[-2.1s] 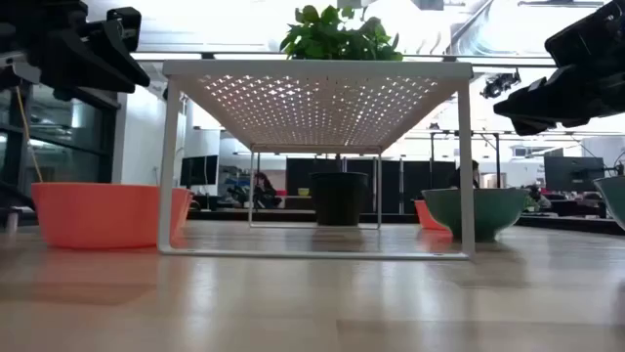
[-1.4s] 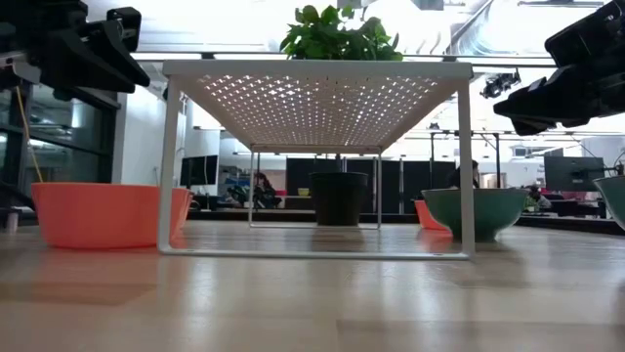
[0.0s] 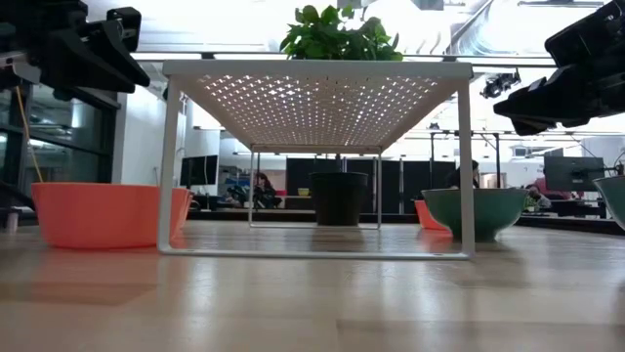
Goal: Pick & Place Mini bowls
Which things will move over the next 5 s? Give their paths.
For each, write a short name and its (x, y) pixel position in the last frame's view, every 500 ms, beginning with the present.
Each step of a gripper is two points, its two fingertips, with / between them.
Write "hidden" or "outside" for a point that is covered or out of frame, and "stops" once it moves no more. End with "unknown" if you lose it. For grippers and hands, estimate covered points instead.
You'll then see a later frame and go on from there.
robot's left gripper: (155, 68)/(143, 73) (152, 67)/(140, 72) (141, 4)/(130, 3) (131, 20)/(122, 17) (131, 32)/(123, 30) (133, 43)/(124, 41) (138, 45)/(131, 44) (134, 41)/(126, 40) stops
robot's right gripper: (493, 109)/(493, 109) (489, 104)/(489, 104) (487, 76)/(487, 76) (480, 74)/(480, 74) (469, 53)/(469, 53) (480, 100)/(476, 100) (471, 158)/(465, 157) (481, 198)/(470, 198) (475, 208)/(463, 206) (465, 207)/(457, 206) (470, 214)/(463, 212)

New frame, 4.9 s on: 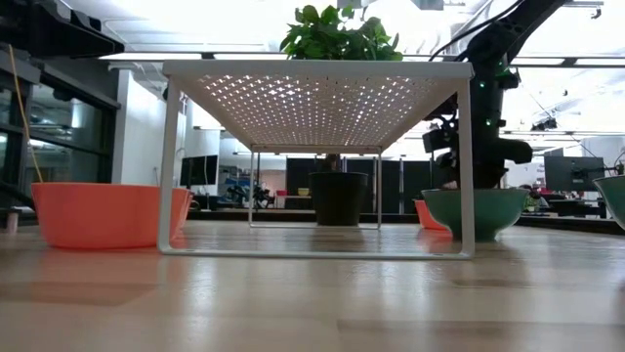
orange mini bowl: (448, 214) (448, 214) (460, 188) (431, 111) (366, 35) hidden hidden hidden hidden hidden hidden
robot's right gripper: (469, 214)/(463, 213) (468, 213)/(465, 213) (469, 190)/(469, 190) (438, 94)/(438, 94) (382, 37)/(382, 37) (353, 79)/(353, 79) (341, 90)/(341, 90) (339, 96)/(339, 96) (340, 96)/(339, 96) (346, 79)/(338, 80) (404, 79)/(397, 85)

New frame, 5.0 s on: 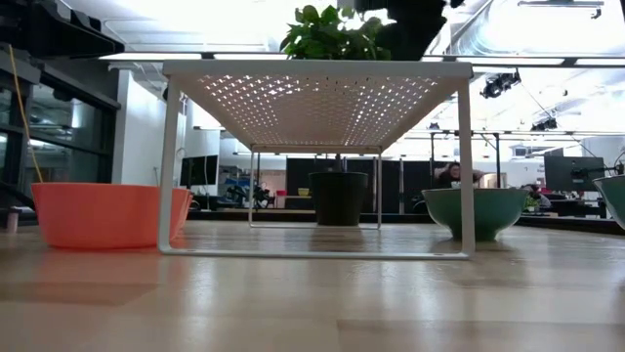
teal green bowl: (476, 213) (476, 213) (476, 213) (476, 213) (476, 213) (476, 213) (476, 213) (476, 211) (476, 203) (482, 183) (486, 125)
robot's right gripper: (404, 79)/(397, 85) (458, 133)/(461, 138) (485, 168)/(495, 170) (516, 167)/(509, 173) (496, 162)/(478, 164) (507, 189)/(490, 189) (509, 211)/(491, 209) (501, 206)/(494, 205) (493, 198)/(493, 198) (496, 169)/(496, 169) (502, 112)/(502, 112)

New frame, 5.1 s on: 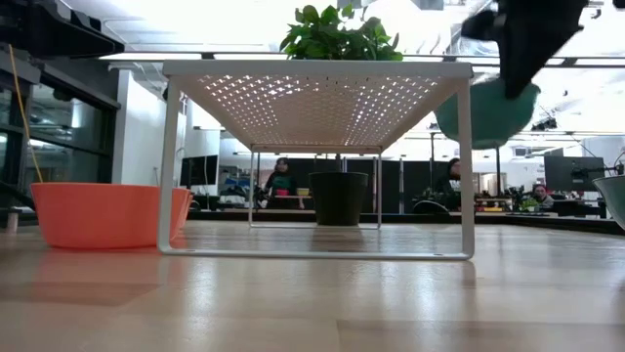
teal green bowl: (486, 113) (442, 34) (368, 29) (321, 29) (315, 37) (315, 42) stops
robot's right gripper: (502, 97)/(502, 97) (468, 22)/(468, 22) (395, 5)/(395, 5) (361, 17)/(361, 17) (349, 37)/(349, 37) (355, 38)/(346, 39) (361, 18)/(342, 21) outside (551, 40)/(533, 51) outside outside

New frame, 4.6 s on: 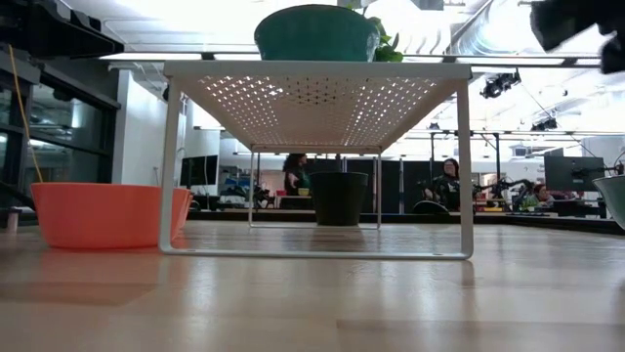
teal green bowl: (623, 209) (623, 209) (623, 209) (623, 209) (623, 209) hidden hidden hidden (589, 9) (442, 0) (379, 1)
robot's right gripper: outside outside outside outside outside outside outside outside (620, 2)/(619, 2) (453, 7)/(453, 7) (392, 5)/(392, 5)

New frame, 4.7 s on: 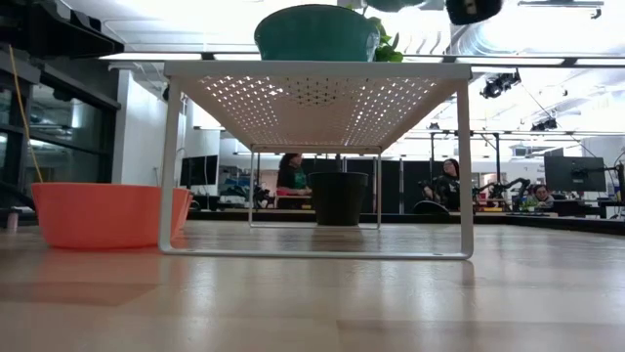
teal green bowl: (393, 0) (370, 2) (348, 4) (326, 6) (327, 10) (321, 22) (315, 33) stops
robot's right gripper: outside (378, 16)/(378, 16) (360, 23)/(360, 23) (359, 32)/(359, 32) (360, 30)/(360, 30) (351, 34)/(352, 36) (348, 32)/(355, 42) (349, 32)/(353, 40) (363, 21)/(363, 21) (381, 9)/(381, 9) outside

